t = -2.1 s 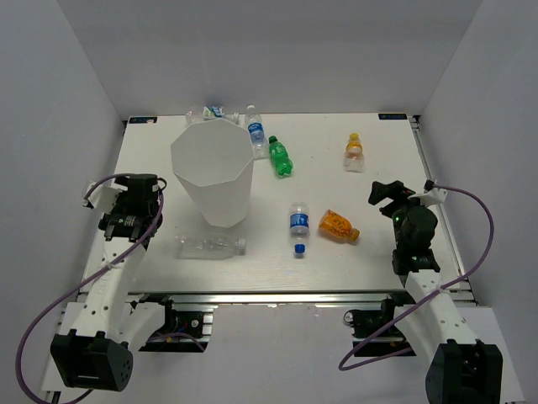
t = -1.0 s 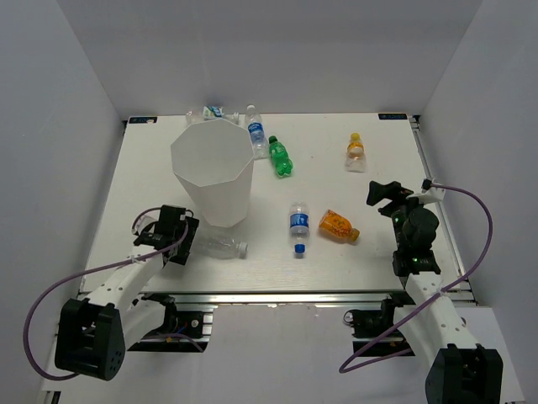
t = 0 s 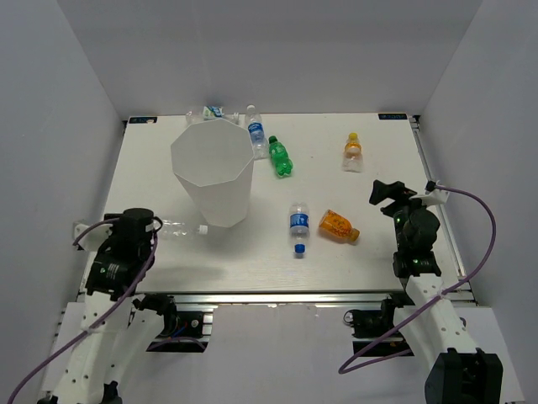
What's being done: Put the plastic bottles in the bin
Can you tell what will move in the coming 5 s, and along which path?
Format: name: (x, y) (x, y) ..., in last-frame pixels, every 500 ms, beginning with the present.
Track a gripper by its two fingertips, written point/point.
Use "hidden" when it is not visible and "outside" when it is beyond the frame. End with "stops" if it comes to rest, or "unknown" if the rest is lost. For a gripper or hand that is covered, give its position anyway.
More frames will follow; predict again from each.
clear unlabeled bottle: (167, 230) (167, 189) (189, 155) (204, 161) hidden hidden hidden hidden hidden hidden hidden
orange bottle: (339, 226) (339, 226) (339, 226) (339, 226) (339, 222) (339, 197) (278, 127) (239, 133) hidden hidden hidden
blue-label bottle with blue cap: (299, 228) (299, 228) (299, 228) (299, 228) (299, 228) (299, 228) (299, 228) (299, 228) (299, 228) (299, 228) (299, 217)
robot's left gripper: (137, 231)/(139, 213) (108, 205)/(110, 187) (156, 143)/(164, 127) (171, 144)/(190, 123) (147, 132)/(169, 110) (134, 196)/(150, 172) (167, 227)/(189, 212) (170, 223)/(193, 212) (180, 216)/(204, 210) (195, 232)/(215, 225) (164, 240)/(183, 219)
robot's right gripper: (377, 180)/(400, 189) (369, 181)/(393, 185) (340, 191)/(362, 186) (325, 205)/(345, 193) (325, 228)/(343, 214) (321, 201)/(336, 191) (262, 131)/(270, 110) (215, 153)/(221, 133) (244, 137)/(256, 116) (326, 176)/(348, 175) (294, 215)/(318, 213)

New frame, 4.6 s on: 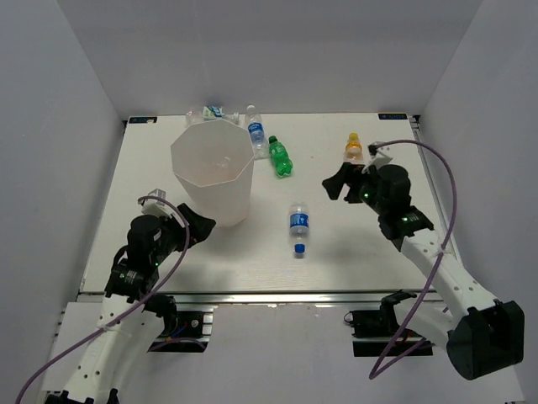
white octagonal bin: (214, 172) (214, 172) (214, 172) (214, 172) (214, 172) (214, 172) (214, 172) (214, 172) (214, 172) (220, 172) (235, 173)
blue-label bottle with blue cap: (299, 228) (299, 213) (295, 185) (243, 149) (205, 178) hidden hidden hidden hidden hidden hidden
small bottle with yellow cap: (354, 153) (354, 153) (354, 153) (354, 153) (354, 153) (354, 153) (352, 155) (288, 147) (200, 139) (212, 183) (226, 183)
robot's left gripper: (193, 230)/(214, 221) (161, 240)/(179, 218) (149, 235)/(167, 211) (145, 234)/(161, 209) (151, 232)/(166, 208) (127, 230)/(136, 203) (124, 230)/(130, 203) (130, 225)/(138, 199) (138, 222)/(147, 198) (144, 220)/(155, 196) (194, 197)/(208, 179)
robot's right gripper: (323, 182)/(346, 182) (291, 218)/(314, 216) (282, 184)/(297, 181) (206, 114)/(220, 99) (227, 119)/(249, 101) (334, 98)/(359, 99) (342, 151)/(357, 153) (308, 109)/(322, 106) (198, 132)/(218, 114) (232, 121)/(257, 99) (327, 197)/(353, 196)

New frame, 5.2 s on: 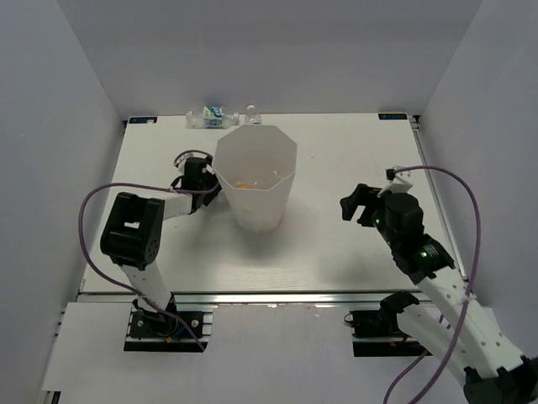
white octagonal bin: (256, 176) (316, 186) (332, 188) (330, 183) (335, 168) (336, 163) stops
small bottle with yellow cap: (245, 185) (299, 195) (314, 194) (312, 190) hidden hidden hidden hidden hidden hidden hidden
green bottle: hidden (281, 157) (281, 157) (281, 157) (279, 157) (273, 164) (262, 129) (298, 136) (334, 166) stops
blue-label bottle with white cap: (256, 133) (256, 133) (256, 133) (256, 133) (251, 133) (246, 132) stops
robot's left gripper: (217, 193)/(233, 176) (284, 186)/(299, 169) (272, 186)/(289, 171) (267, 167)/(286, 153) (262, 160)/(281, 147) (263, 161)/(279, 153) (250, 143)/(269, 135) (280, 95)/(303, 92) (289, 102)/(320, 106) (243, 108)/(268, 109) (228, 136)/(251, 136)
robot's right gripper: (342, 200)/(368, 202) (354, 224)/(380, 229) (328, 244)/(350, 246) (322, 235)/(343, 238) (336, 204)/(360, 208) (353, 217)/(379, 224) (352, 230)/(377, 237) (351, 228)/(376, 234) stops

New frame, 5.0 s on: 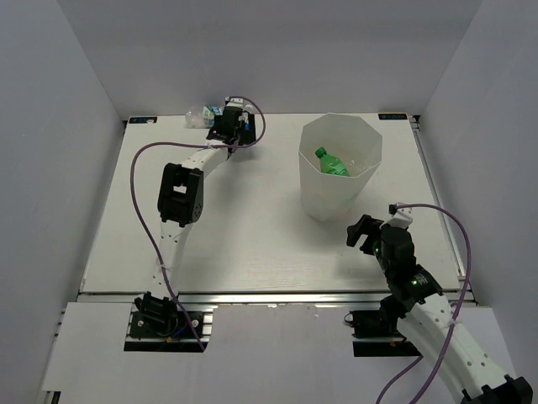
blue-label bottle with white cap: (245, 130) (247, 121) (263, 88) (344, 121) (343, 134) (343, 143) stops
clear bottle with green-blue label: (211, 119) (211, 119) (211, 119) (211, 119) (211, 119) (211, 118) (210, 113) (209, 110) (218, 99) (234, 74) (283, 105)
robot's left gripper: (228, 136)/(251, 136) (238, 133)/(251, 132) (256, 97)/(272, 98) (321, 122)/(345, 136) (294, 101)/(323, 105) (218, 106)/(235, 92) (216, 123)/(225, 106) (213, 115)/(216, 98) (206, 116)/(207, 105) (224, 87)/(232, 78) (306, 89)/(322, 92)
robot's right gripper: (349, 228)/(374, 233) (348, 229)/(373, 234) (348, 227)/(372, 232) (348, 225)/(372, 230) (348, 227)/(371, 231) (352, 225)/(375, 230) (378, 220)/(400, 233) (380, 222)/(403, 236) (381, 222)/(405, 236) (371, 220)/(395, 231) (362, 219)/(385, 226)

